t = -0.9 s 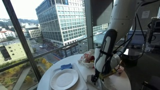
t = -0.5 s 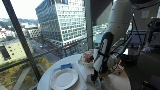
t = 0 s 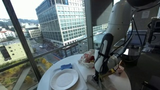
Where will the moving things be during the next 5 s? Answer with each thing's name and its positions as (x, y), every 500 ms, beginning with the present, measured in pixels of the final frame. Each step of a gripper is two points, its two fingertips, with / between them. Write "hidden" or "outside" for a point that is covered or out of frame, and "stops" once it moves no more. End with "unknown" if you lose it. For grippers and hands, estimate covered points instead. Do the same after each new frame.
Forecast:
gripper: (100, 82)/(98, 83) (98, 82)/(97, 82) (97, 79)/(97, 79) (102, 84)/(102, 84) (104, 87)/(100, 88) (104, 87)/(101, 89) (101, 89)/(100, 89) outside outside outside (110, 89)/outside

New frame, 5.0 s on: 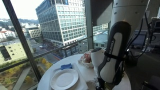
translucent white plastic bag: (101, 85) (102, 85) (102, 85) (102, 85) (102, 85) (102, 85) (102, 85) (103, 85) (104, 84) (105, 84) (106, 83)
gripper: (110, 89)/outside (113, 84)/outside (110, 86)/outside (109, 85)/outside (107, 88)/outside outside (106, 87)/(106, 88) (110, 80)/(110, 80) (116, 79)/(116, 79) (121, 78)/(121, 78) (124, 77)/(123, 78)

